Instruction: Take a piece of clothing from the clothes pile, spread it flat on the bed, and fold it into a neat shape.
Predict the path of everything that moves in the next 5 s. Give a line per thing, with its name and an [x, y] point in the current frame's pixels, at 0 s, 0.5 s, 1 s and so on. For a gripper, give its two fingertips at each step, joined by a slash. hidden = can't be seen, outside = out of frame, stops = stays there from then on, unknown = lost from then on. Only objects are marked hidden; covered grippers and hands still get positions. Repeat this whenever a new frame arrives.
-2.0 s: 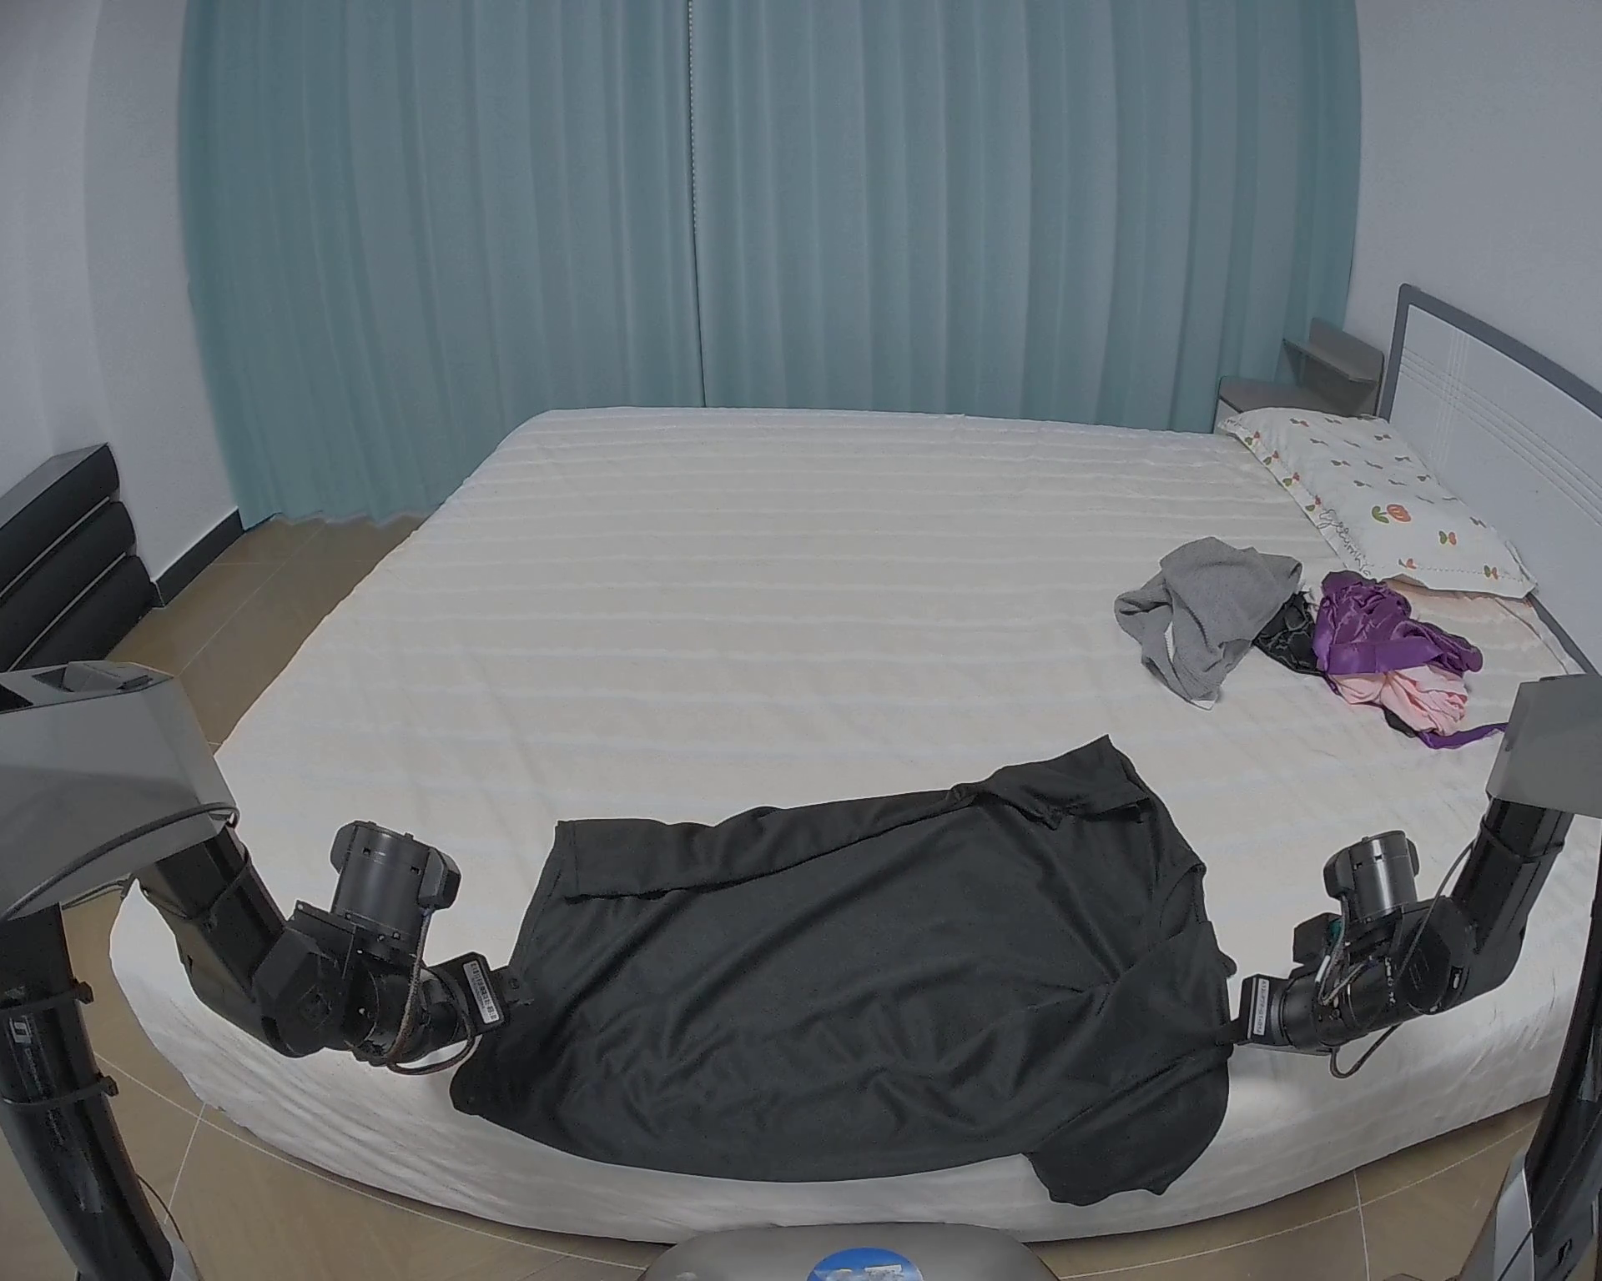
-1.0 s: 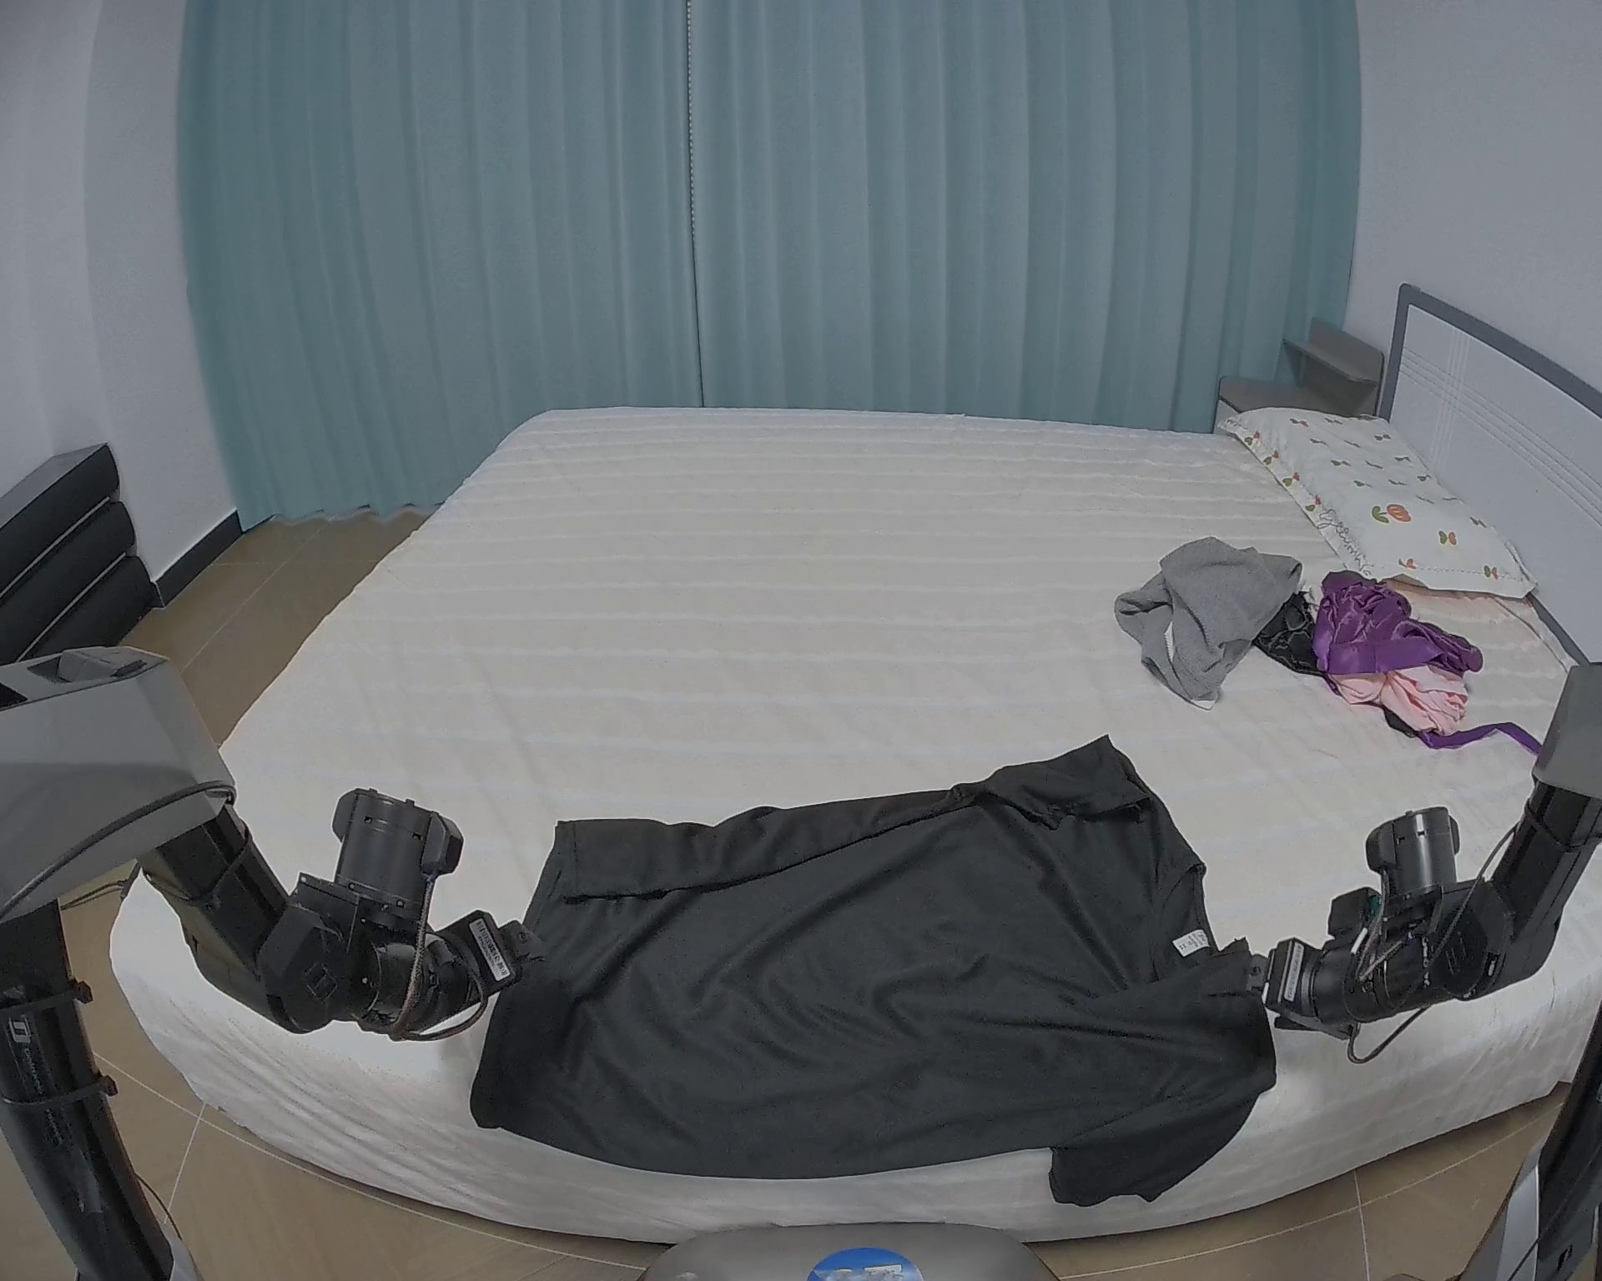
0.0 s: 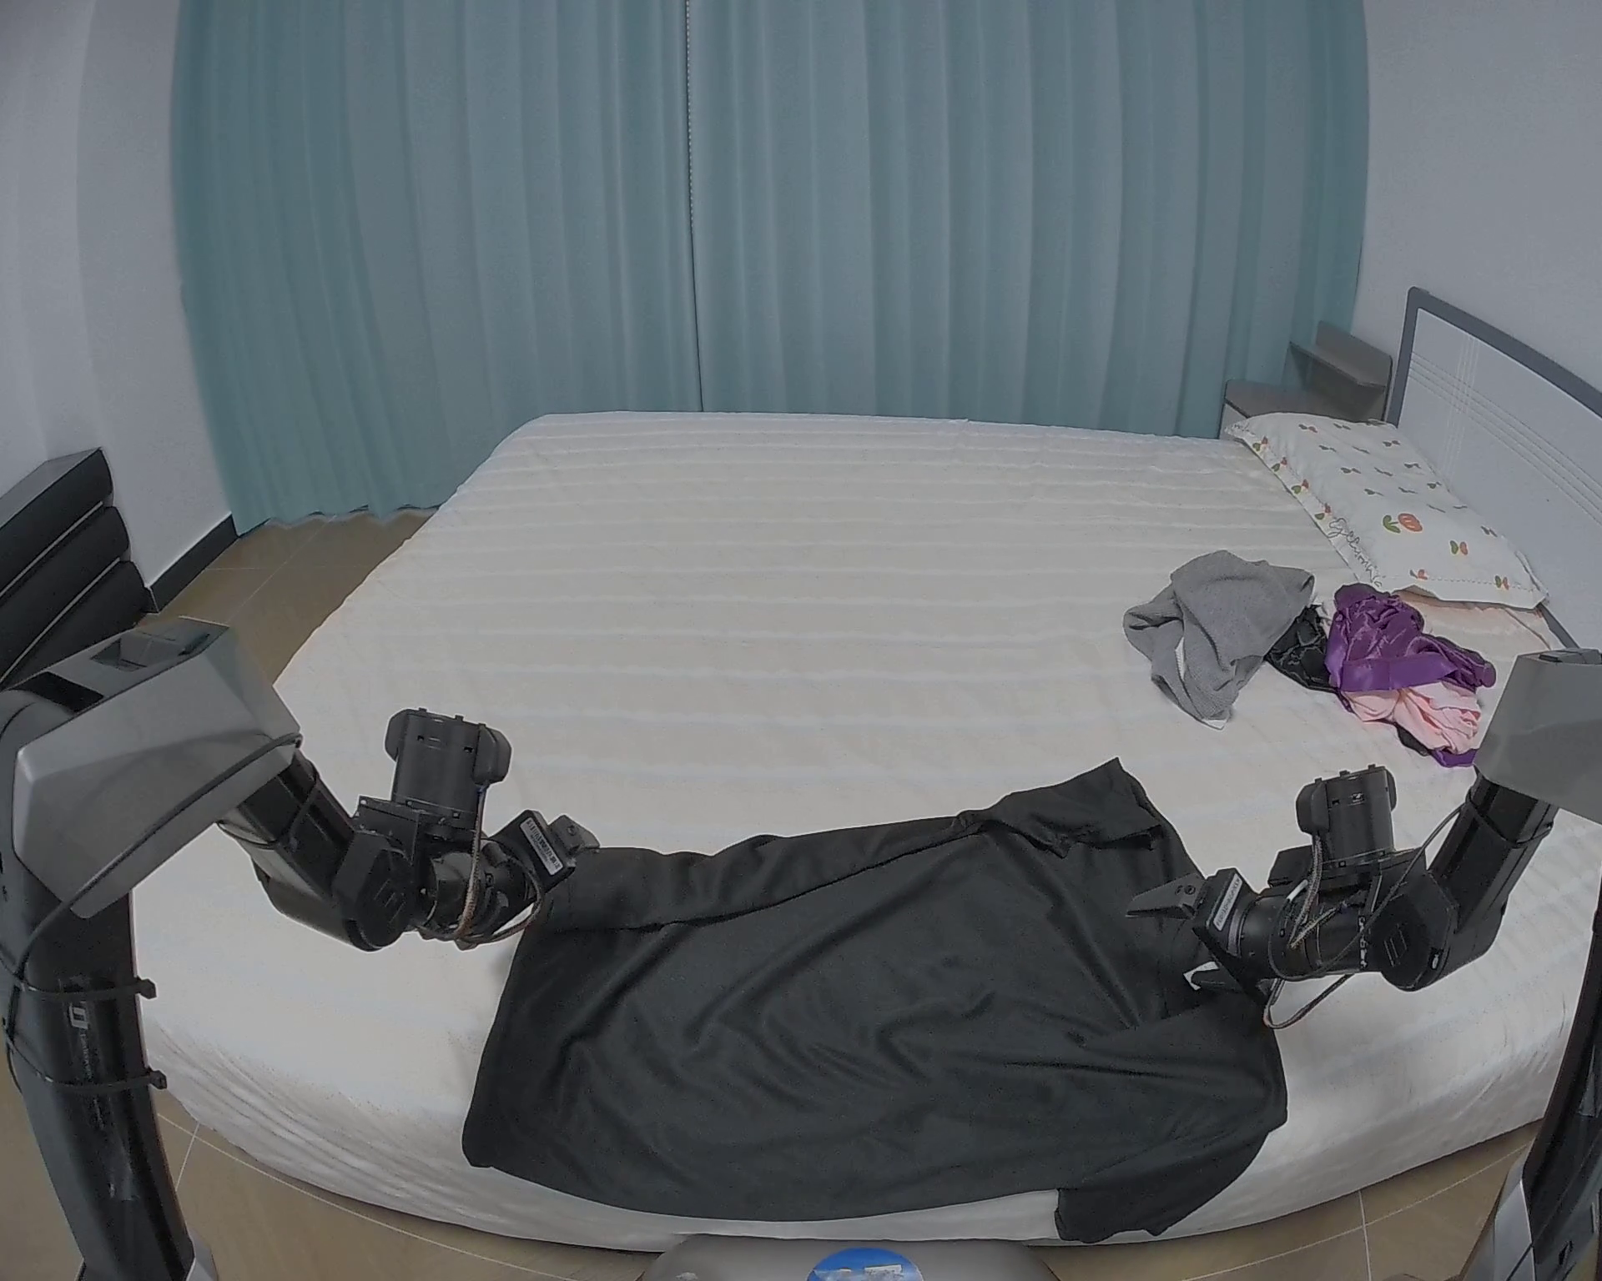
black T-shirt: [894, 1013] [894, 1013] [894, 1013] [884, 1003] [877, 997] [876, 991] [876, 985] [882, 984] [890, 985] stops
robot's left gripper: [504, 913]/[590, 848] [537, 925]/[624, 869] [571, 885]/[576, 883] [521, 794]/[525, 790] [515, 751]/[519, 747] [515, 755]/[519, 751] [516, 741]/[520, 737] [481, 637]/[484, 633] [494, 666]/[498, 661] [544, 720]/[571, 690] [592, 792]/[666, 736]
robot's right gripper: [1132, 911]/[1194, 977] [1136, 917]/[1198, 983] [1137, 919]/[1199, 983] [1136, 856]/[1195, 922] [1137, 782]/[1198, 836] [1100, 801]/[1151, 837] [1125, 754]/[1128, 757] [1141, 591]/[1144, 594] [1114, 662]/[1117, 664] [1091, 706]/[1153, 755] [1142, 730]/[1198, 792]

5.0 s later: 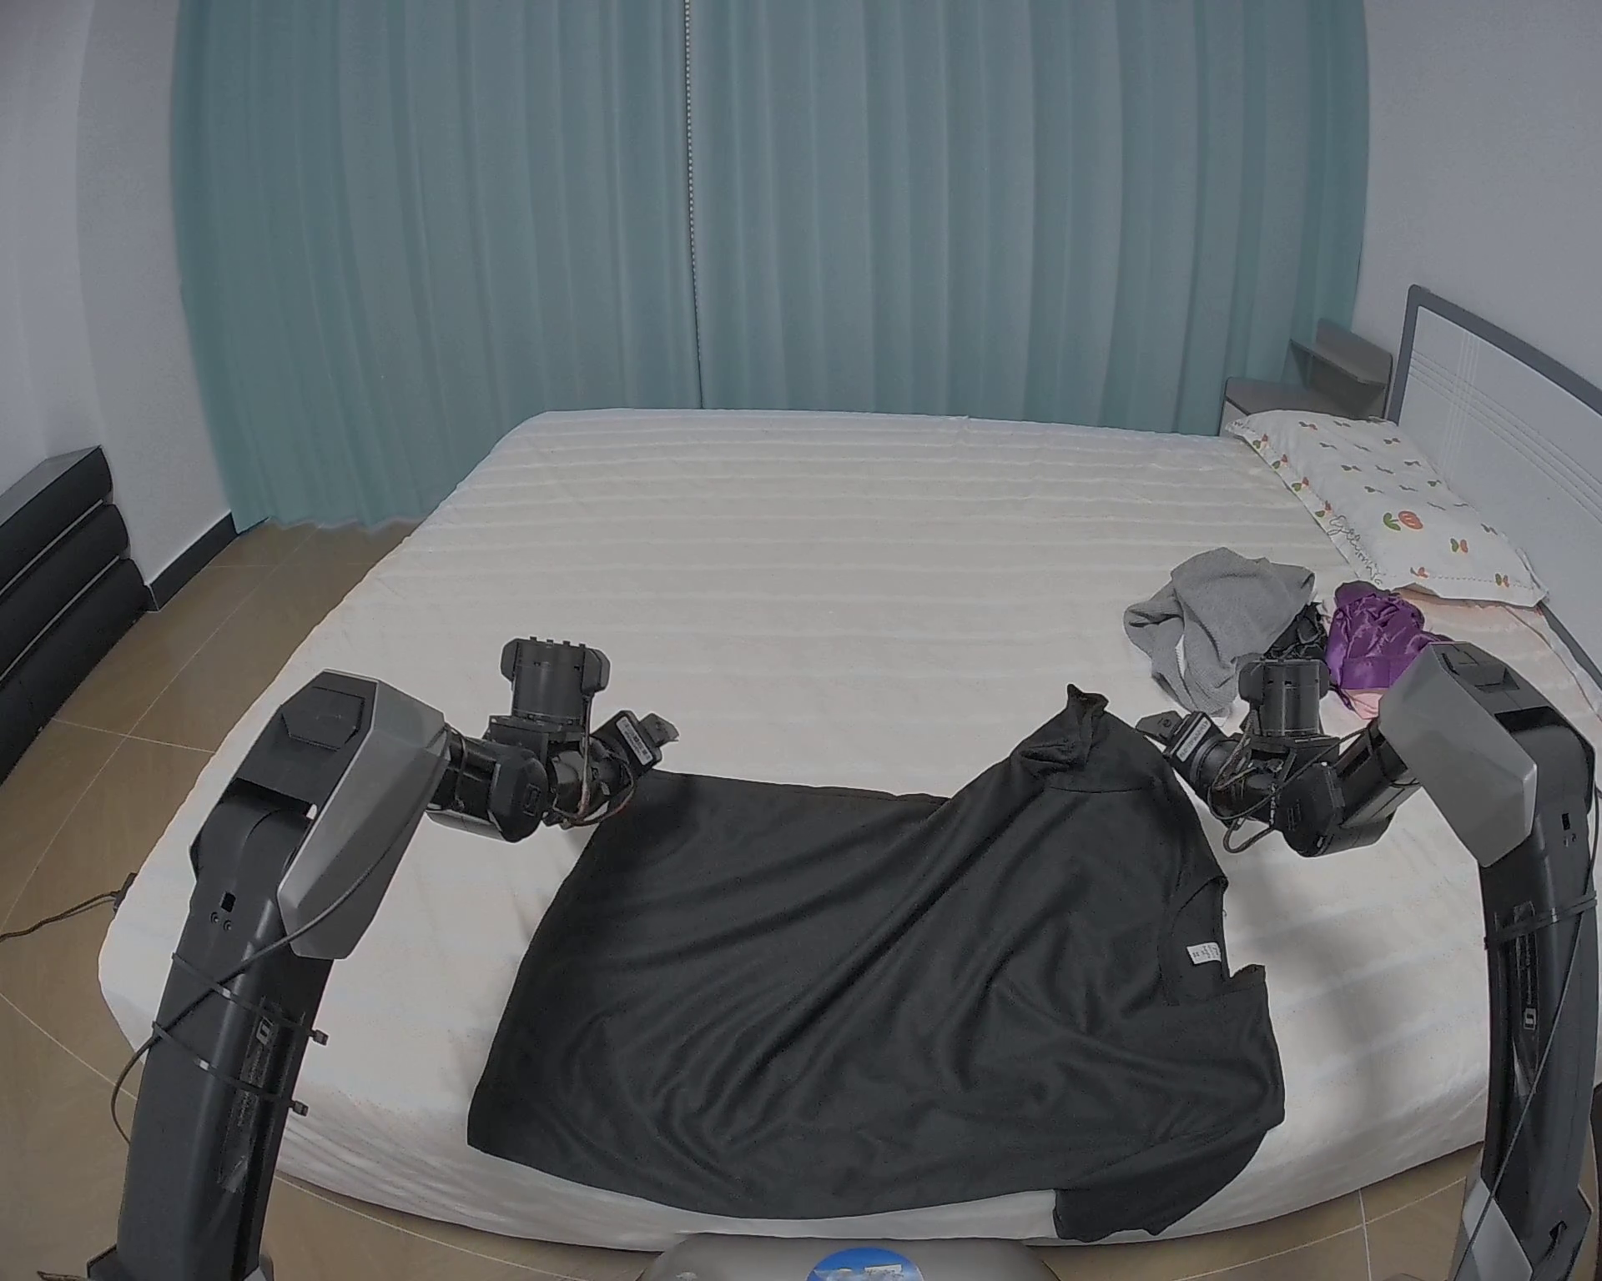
black T-shirt: [896, 986] [896, 986] [894, 981] [884, 971] [883, 968] [881, 953] [871, 901] [871, 931] stops
robot's left gripper: [592, 792]/[666, 736] [621, 808]/[689, 762] [615, 760]/[619, 756] [560, 703]/[565, 698] [561, 705]/[566, 700] [552, 698]/[557, 694] [532, 675]/[536, 670] [550, 706]/[555, 701] [537, 755]/[586, 699] [510, 769]/[571, 698] [465, 869]/[530, 786]
robot's right gripper: [1142, 730]/[1198, 792] [1142, 730]/[1197, 791] [1140, 735]/[1195, 794] [1112, 723]/[1169, 775] [1110, 762]/[1117, 767] [1139, 672]/[1142, 675] [1152, 593]/[1156, 596] [1130, 674]/[1133, 677] [1104, 696]/[1161, 735] [1152, 711]/[1210, 766] [1190, 788]/[1242, 860]

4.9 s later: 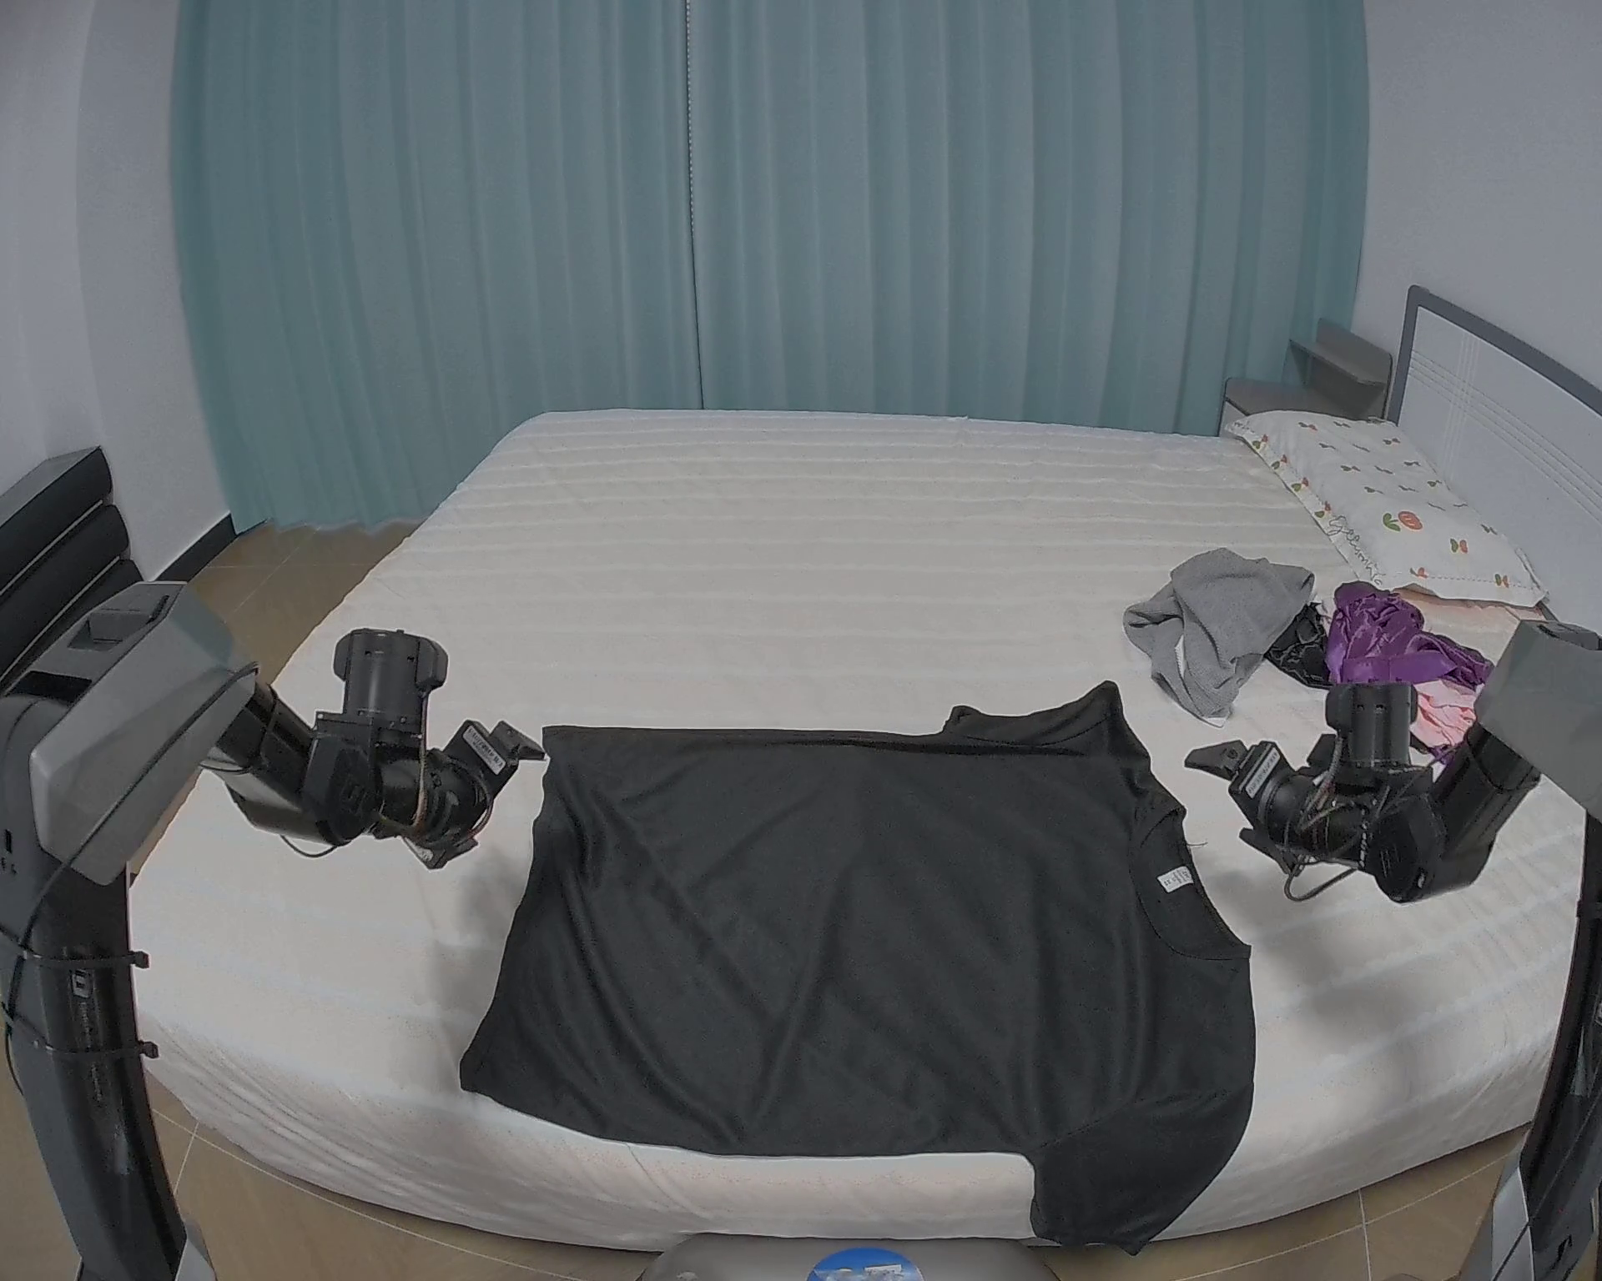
black T-shirt: [871, 941] [871, 924] [871, 907] stops
robot's left gripper: [473, 839]/[538, 757] [455, 992]/[517, 904] [459, 1041]/[520, 953] [448, 1040]/[525, 970] [482, 1029]/[532, 992] [467, 1041]/[472, 1037] [459, 1026]/[469, 1017] [469, 1029]/[542, 975] [488, 1023]/[492, 1020] [462, 1044]/[466, 1041] [459, 1058]/[463, 1055]
robot's right gripper: [1188, 764]/[1241, 834] [1182, 882]/[1224, 959] [1172, 951]/[1209, 1027] [1169, 962]/[1207, 1038] [1167, 963]/[1206, 1038] [1168, 964]/[1206, 1040] [1168, 965]/[1206, 1041] [1167, 963]/[1205, 1039] [1167, 964]/[1205, 1040] [1171, 963]/[1211, 1037] [1207, 964]/[1259, 1022]

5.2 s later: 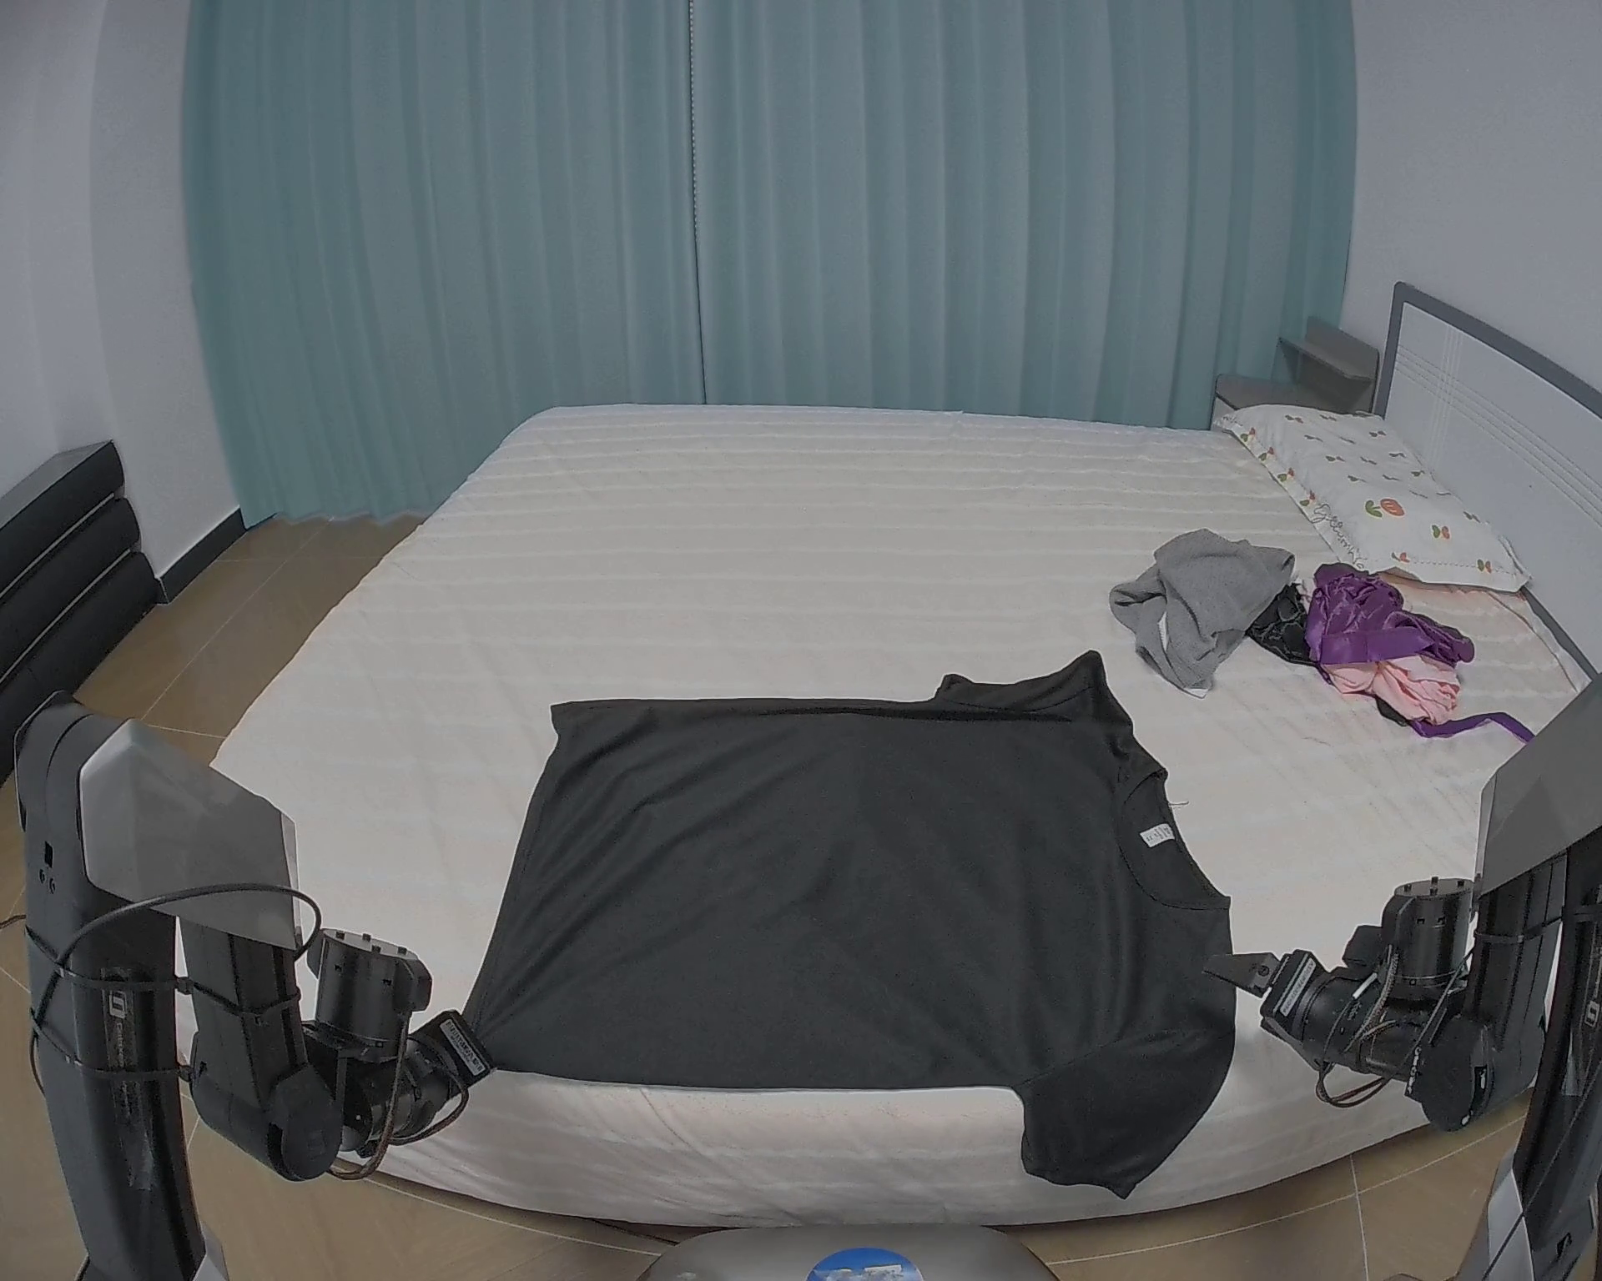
robot's right gripper: [1210, 967]/[1265, 1022] [1196, 972]/[1240, 1011] [1225, 938]/[1228, 941] [1211, 897]/[1214, 900] [1186, 904]/[1241, 946] [1182, 996]/[1235, 1018] [1160, 1013]/[1215, 1032] [1173, 1027]/[1194, 1033] [1204, 1031]/[1206, 1032] [1242, 1049]/[1245, 1050] [1257, 1070]/[1260, 1071]

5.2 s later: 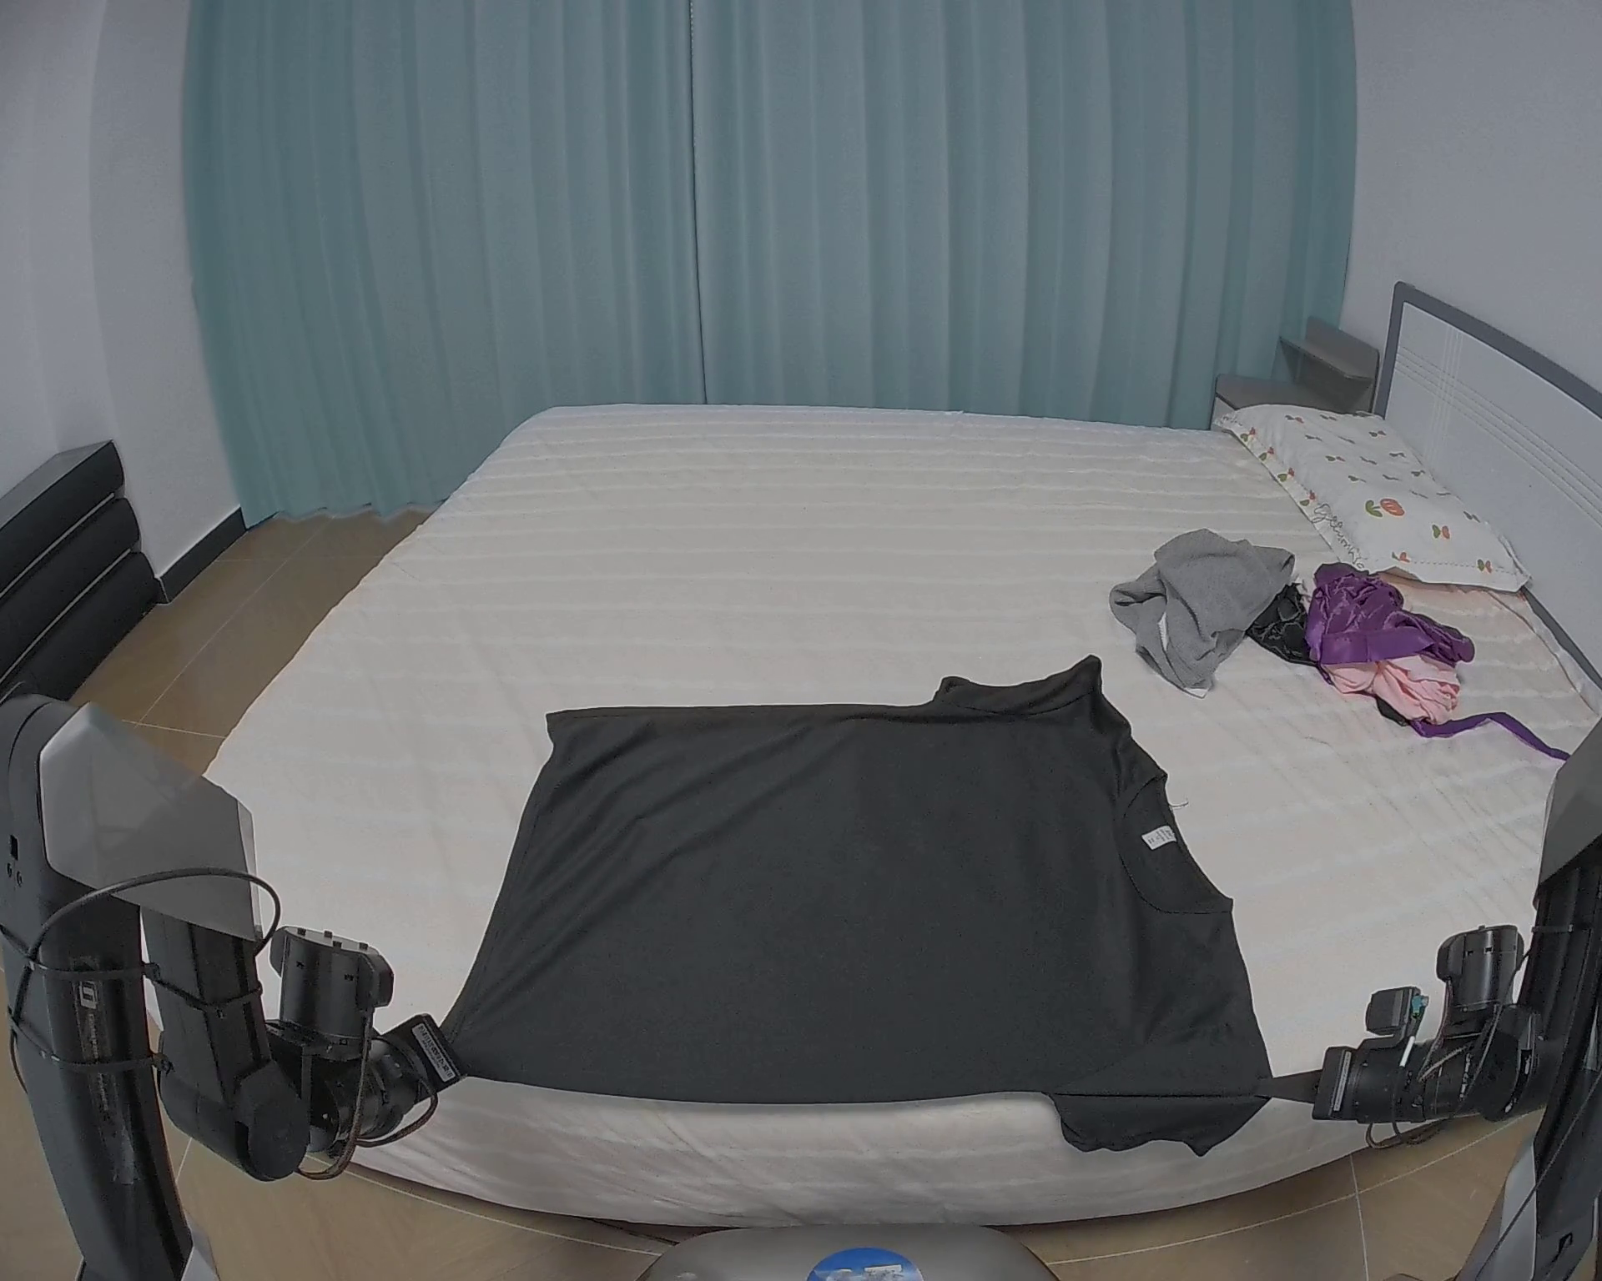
black T-shirt: [864, 908] [865, 926] [866, 944] [866, 958] [869, 947] [870, 916] [868, 902] stops
robot's left gripper: [427, 1061]/[432, 1058] [418, 1087]/[424, 1085] [420, 1120]/[425, 1118] [410, 1140]/[416, 1140] [404, 1124]/[410, 1124] [405, 1004]/[411, 1002] [388, 953]/[394, 951] [388, 971]/[394, 970] [412, 926]/[418, 924] [416, 906]/[422, 904] [408, 916]/[414, 914]
robot's right gripper: [1259, 1090]/[1262, 1090] [1280, 1102]/[1283, 1102] [1287, 1114]/[1290, 1114] [1291, 1123]/[1294, 1123] [1297, 1098]/[1300, 1098] [1310, 1012]/[1313, 1012] [1303, 965]/[1306, 966] [1296, 977]/[1299, 977] [1289, 955]/[1292, 955] [1277, 925]/[1280, 926] [1276, 912]/[1279, 912]

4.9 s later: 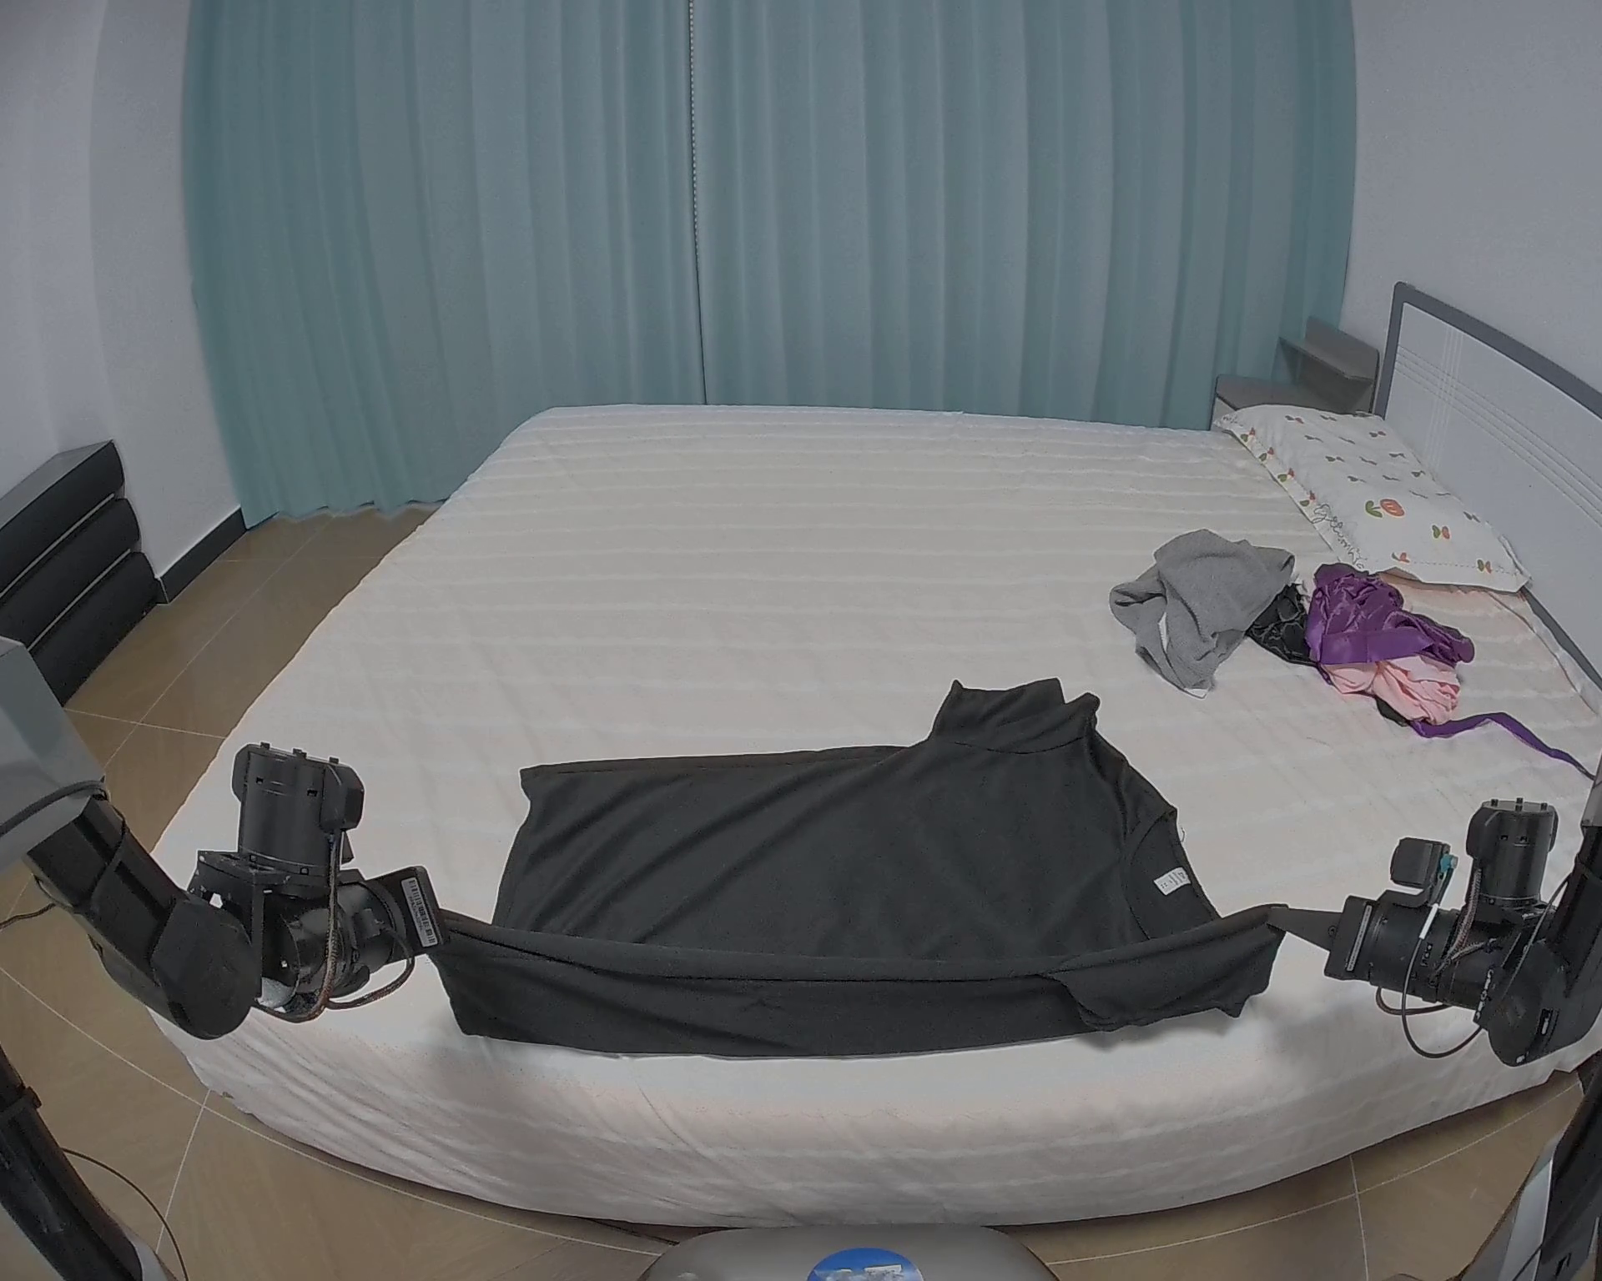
robot's left gripper: [408, 915]/[414, 913] [404, 925]/[410, 924] [407, 918]/[414, 916] [432, 902]/[438, 901] [444, 898]/[450, 896] [449, 894]/[454, 892] [462, 904]/[468, 902] [462, 927]/[504, 910] [434, 931]/[522, 882] [427, 912]/[503, 840] [437, 902]/[510, 827]
robot's right gripper: [1273, 916]/[1276, 917] [1288, 925]/[1291, 926] [1291, 931]/[1293, 932] [1269, 905]/[1272, 905] [1247, 899]/[1249, 900] [1227, 892]/[1230, 893] [1218, 894]/[1221, 894] [1201, 910]/[1215, 915] [1187, 873]/[1228, 914] [1188, 836]/[1228, 898] [1185, 840]/[1226, 902]

